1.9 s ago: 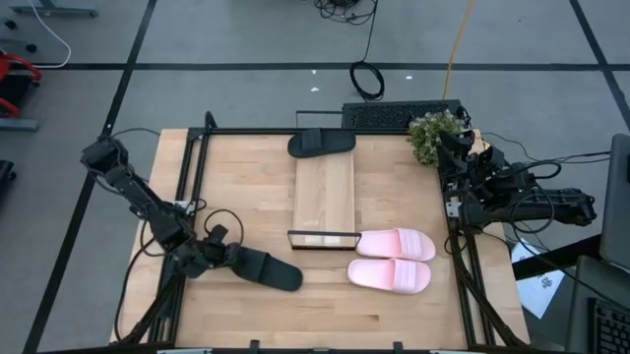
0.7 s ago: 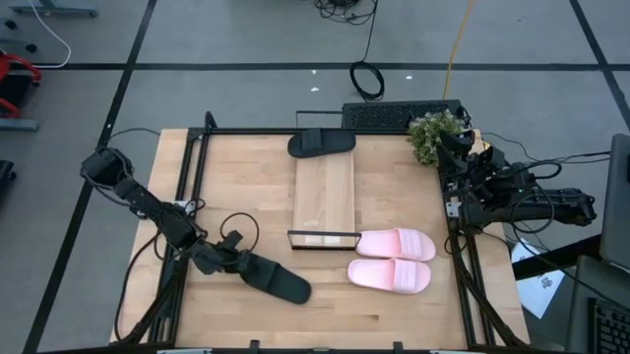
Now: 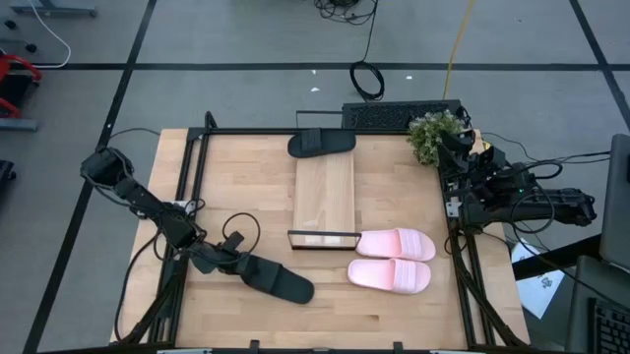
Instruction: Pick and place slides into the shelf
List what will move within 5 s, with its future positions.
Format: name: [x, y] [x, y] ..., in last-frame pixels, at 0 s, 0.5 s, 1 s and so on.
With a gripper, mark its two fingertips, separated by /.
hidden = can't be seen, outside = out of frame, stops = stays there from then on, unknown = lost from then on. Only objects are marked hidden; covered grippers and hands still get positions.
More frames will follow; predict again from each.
black slide sandal: [277, 279] [275, 281] [269, 285] [263, 258] [259, 202] [288, 176] [317, 168] [327, 167] [318, 170] [319, 167] [323, 167]
robot's left gripper: [259, 274]/[260, 274] [261, 275]/[261, 275] [253, 278]/[253, 278] [241, 253]/[241, 253] [231, 194]/[231, 194] [271, 174]/[271, 174] [308, 148]/[308, 148] [316, 161]/[316, 161] [302, 165]/[302, 165] [304, 164]/[304, 164] [309, 167]/[309, 167]

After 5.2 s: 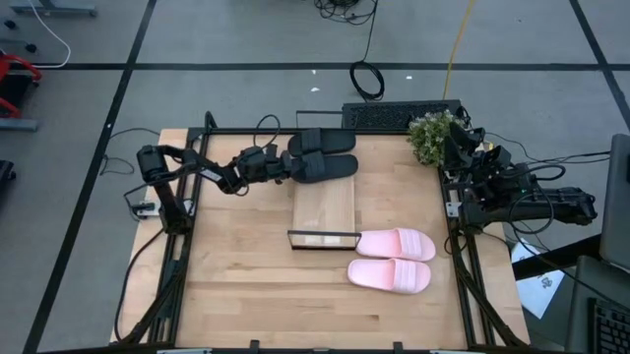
robot's left gripper: [308, 164]/[308, 164] [307, 163]/[307, 163] [311, 166]/[311, 166] [307, 159]/[307, 159] [309, 156]/[309, 156] [308, 156]/[308, 156] [312, 154]/[312, 154] [312, 156]/[312, 156] [310, 157]/[313, 157] [309, 156]/[310, 156] [300, 152]/[301, 152]

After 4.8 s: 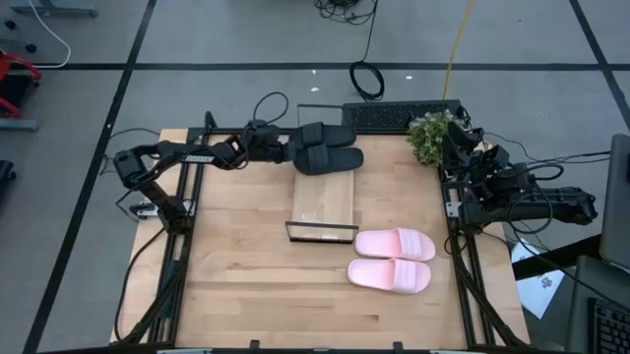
robot's left gripper: [302, 153]/[303, 153] [284, 150]/[284, 150] [282, 142]/[284, 142] [289, 140]/[291, 140] [289, 138]/[290, 138] [289, 144]/[291, 143] [289, 139]/[291, 139] stops

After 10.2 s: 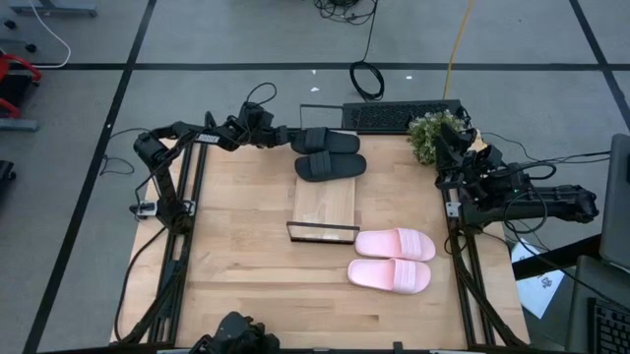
robot's left gripper: [289, 141]/[296, 139] [295, 142]/[301, 140] [299, 141]/[305, 140] [293, 137]/[299, 134] [285, 125]/[289, 122] [255, 156]/[262, 160] [245, 174]/[253, 178] [247, 185]/[255, 190] stops
robot's right gripper: [437, 135]/[441, 125] [437, 135]/[442, 124] [437, 135]/[441, 124] [437, 135]/[441, 124] [438, 135]/[442, 124] [440, 140]/[443, 128] [443, 168]/[439, 152] [400, 187]/[399, 172] [418, 229]/[424, 224] [422, 246]/[429, 244] [419, 247]/[427, 246]

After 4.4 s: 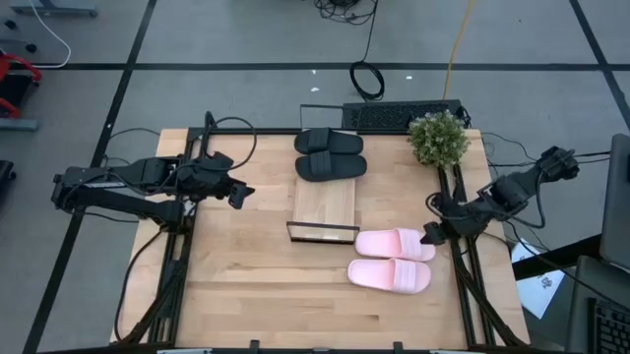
pink slide sandal: [396, 244] [396, 244] [396, 244] [392, 247] [389, 249] [386, 249] [387, 250] [388, 236] [385, 211] [367, 203] [340, 198]
robot's left gripper: [247, 185]/[255, 190] [247, 183]/[255, 189] [247, 183]/[255, 189] [247, 183]/[255, 189] [247, 183]/[255, 189] [247, 183]/[255, 189] [247, 184]/[255, 190] [247, 185]/[255, 191] [249, 194]/[256, 200] [244, 212]/[251, 220] [244, 210]/[252, 218]
robot's right gripper: [423, 243]/[430, 240] [421, 249]/[429, 248] [415, 247]/[423, 245] [406, 252]/[413, 252] [403, 254]/[409, 254] [405, 254]/[405, 254] [404, 252]/[404, 252] [415, 227]/[415, 227] [412, 210]/[412, 210] [391, 207]/[391, 207] [358, 204]/[358, 204]

